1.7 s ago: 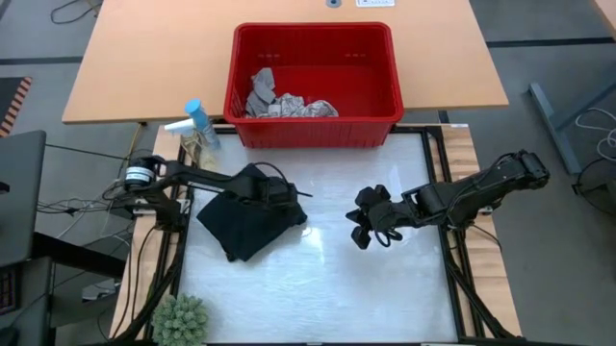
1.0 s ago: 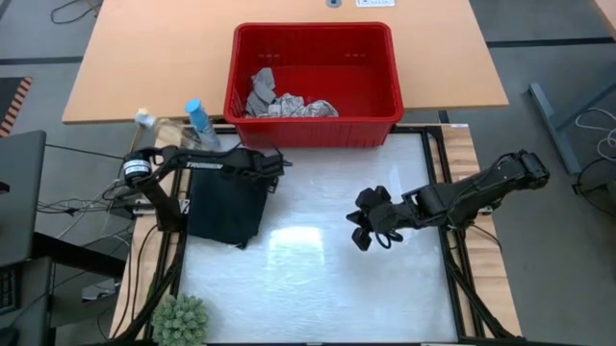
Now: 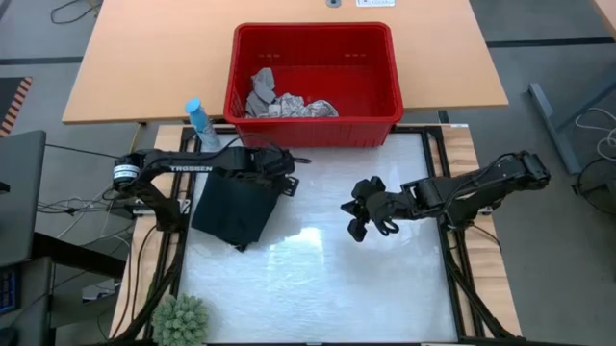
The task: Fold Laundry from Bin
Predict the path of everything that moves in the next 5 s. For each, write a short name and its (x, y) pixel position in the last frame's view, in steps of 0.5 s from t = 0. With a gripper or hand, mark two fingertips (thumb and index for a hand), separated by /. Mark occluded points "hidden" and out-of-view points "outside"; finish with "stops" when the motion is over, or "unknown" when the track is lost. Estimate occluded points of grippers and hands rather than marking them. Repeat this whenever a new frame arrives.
dark folded garment: (234, 205) (231, 200) (229, 196) stops
hand on the left: outside outside outside outside outside outside outside (262, 307)/(235, 290) (261, 285)/(237, 267) (264, 288)/(241, 268) (262, 291)/(239, 271)
hand on the right: outside outside outside outside outside outside outside outside (450, 342)/(463, 332) (427, 340)/(443, 319) (395, 336)/(415, 301)
robot's left gripper: (281, 181)/(281, 181) (266, 198)/(266, 198) (249, 183)/(249, 183) (254, 175)/(254, 175) (255, 140)/(255, 140) (253, 115)/(253, 125) (283, 64)/(293, 74) (267, 48)/(278, 52) (270, 59)/(280, 64) (271, 63)/(281, 68) (273, 50)/(283, 56)
robot's right gripper: (341, 207)/(342, 206) (342, 210)/(342, 209) (342, 209)/(342, 208) (340, 204)/(340, 204) (333, 172)/(334, 170) (340, 141)/(347, 128) (376, 83)/(387, 70) (383, 78)/(392, 67) (380, 81)/(389, 71) (362, 82)/(371, 73) (342, 61)/(350, 51)

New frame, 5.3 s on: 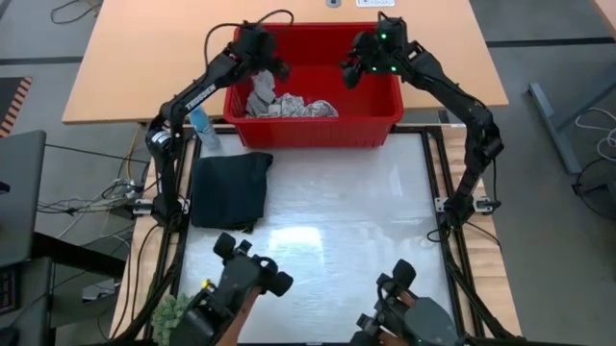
grey boxer shorts: (262, 96) (262, 96) (262, 99) (262, 100) (269, 98) (283, 92) (298, 87) (310, 137) (322, 209) (340, 231) (329, 250)
hand on the left: (259, 287)/(237, 267) (266, 276)/(244, 257) (260, 275)/(241, 256) (257, 279)/(242, 259) (260, 279)/(246, 257) (267, 274)/(249, 250) outside outside outside outside outside
hand on the right: (380, 333)/(402, 293) (381, 336)/(401, 301) (381, 336)/(401, 299) (381, 336)/(402, 297) (382, 335)/(403, 295) (387, 327)/(409, 287) (400, 310)/(424, 272) (405, 309)/(431, 272) (440, 338)/(452, 324) outside outside
robot's left gripper: (269, 51)/(279, 58) (271, 73)/(280, 79) (263, 80)/(272, 85) (265, 96)/(272, 102) (274, 94)/(274, 94) (285, 58)/(285, 58) (291, 42)/(291, 42) (309, 115)/(309, 115) (325, 201)/(325, 201) (344, 208)/(344, 208) (343, 200)/(344, 207)
robot's right gripper: (337, 63)/(345, 54) (339, 76)/(346, 66) (339, 75)/(346, 66) (338, 74)/(346, 65) (338, 73)/(345, 63) (339, 70)/(346, 60) (349, 53)/(358, 43) (359, 48)/(368, 39) (356, 54)/(364, 45) (401, 84)/(406, 72) (430, 152)/(428, 136)

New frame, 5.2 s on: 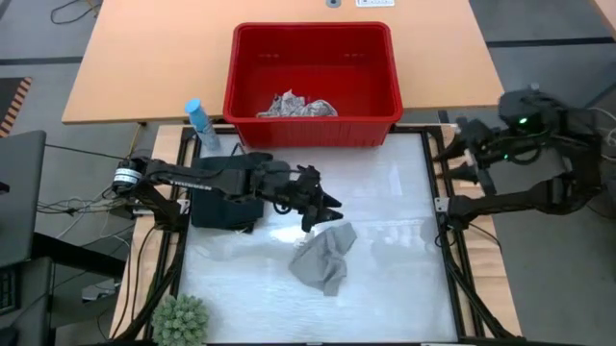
grey boxer shorts: (324, 258) (324, 258) (324, 258) (324, 258) (324, 258) (325, 259) (328, 263) (318, 268) (304, 273) (300, 274) (298, 272)
robot's left gripper: (342, 204)/(343, 214) (299, 259)/(296, 272) (283, 257)/(283, 272) (276, 246)/(284, 253) (284, 263)/(291, 270) (293, 265)/(302, 273) (297, 269)/(301, 273) (287, 277)/(287, 277) (284, 268)/(284, 268) (282, 265)/(282, 265) (284, 255)/(283, 255)
robot's right gripper: (430, 172)/(426, 157) (370, 223)/(364, 209) (321, 245)/(316, 232) (321, 246)/(316, 234) (321, 221)/(317, 207) (326, 211)/(323, 198) (327, 214)/(324, 201) (333, 212)/(329, 199) (329, 225)/(322, 212) (318, 236)/(309, 224) (317, 246)/(308, 236)

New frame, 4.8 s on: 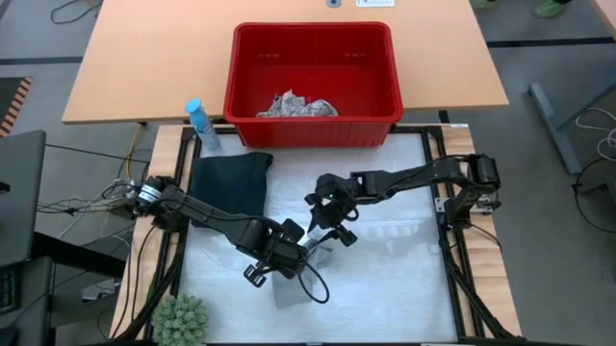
grey boxer shorts: (298, 273) (296, 270) (295, 266) (294, 264) (298, 255) (307, 253) (316, 256) (323, 259) (327, 249) (328, 244) (328, 243)
hand on the right: outside outside outside outside outside outside outside (22, 11)/(37, 21) (10, 37)/(25, 43) outside outside
robot's left gripper: (283, 258)/(283, 258) (283, 252)/(282, 252) (284, 247)/(284, 247) (283, 245)/(283, 245) (281, 243)/(281, 244) (284, 249)/(284, 249) (295, 274)/(295, 274) (299, 245)/(299, 245) (298, 222)/(298, 224) (292, 198)/(294, 211) (301, 221)/(299, 235)
robot's right gripper: (317, 243)/(308, 232) (318, 248)/(309, 237) (315, 251)/(306, 241) (311, 251)/(304, 240) (311, 235)/(310, 234) (325, 230)/(325, 229) (342, 257)/(342, 256) (338, 235)/(338, 234) (338, 219)/(338, 215) (338, 207)/(339, 194) (353, 213)/(350, 198)

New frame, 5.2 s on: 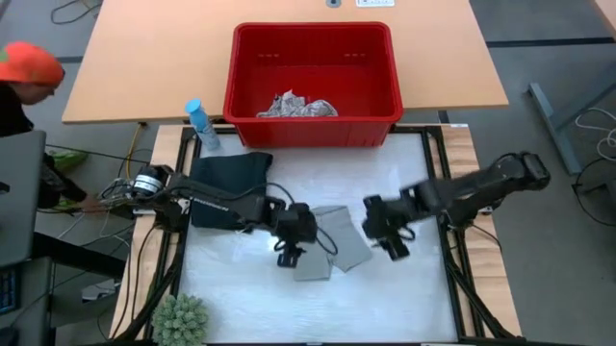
clear spray bottle with white nozzle: hidden hidden hidden hidden (59, 45) (86, 7) hidden hidden hidden hidden hidden
hand on the left: (100, 197)/(108, 207) outside outside (16, 111)/(24, 121) (70, 50)/(82, 65) (88, 16)/(94, 23) outside outside outside outside outside
hand on the right: outside outside outside (18, 55)/(28, 50) (75, 48)/(93, 53) (104, 65)/(119, 56) (95, 15)/(106, 14) outside outside outside outside
robot's left gripper: (309, 237)/(306, 251) (318, 240)/(316, 256) (320, 247)/(317, 262) (315, 264)/(311, 279) (318, 268)/(316, 284) (314, 269)/(314, 275) (314, 273)/(314, 273) stops
robot's right gripper: (371, 244)/(364, 228) (366, 266)/(359, 251) (367, 266)/(361, 252) (370, 263)/(366, 255) (370, 260)/(370, 259) (373, 257)/(373, 256) (371, 257)/(371, 257) (367, 258)/(367, 258) (349, 253)/(349, 252) (336, 264)/(336, 264) (331, 270)/(331, 270)

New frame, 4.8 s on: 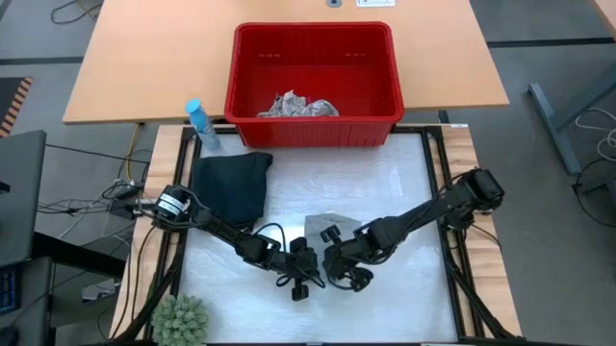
grey boxer shorts: (328, 247) (328, 248) (328, 248) (329, 248) (332, 246) (334, 246) (335, 246) (336, 249) (341, 247) stops
clear spray bottle with white nozzle: hidden hidden hidden (525, 9) (468, 73) (442, 101) (428, 115) (420, 124) stops
hand on the left: outside outside outside (517, 8)/(518, 21) (471, 82)/(454, 90) outside outside outside outside outside outside
hand on the right: outside outside outside (536, 7)/(528, 24) (546, 66)/(539, 79) outside outside outside outside outside outside
robot's left gripper: (317, 273)/(317, 273) (318, 273)/(318, 273) (317, 275)/(317, 275) (313, 274)/(313, 274) (313, 270)/(313, 270) (314, 269)/(314, 269) (313, 270)/(313, 270) (312, 279)/(312, 279) (333, 258)/(333, 258) (337, 267)/(337, 267) (325, 277)/(325, 277)
robot's right gripper: (331, 266)/(331, 266) (327, 272)/(325, 269) (336, 276)/(329, 265) (367, 241)/(359, 230) (367, 234)/(358, 225) (364, 229)/(362, 227) (358, 228)/(358, 228) (354, 223)/(353, 222) (361, 224)/(360, 223) (361, 219)/(361, 219) (362, 219)/(361, 218)

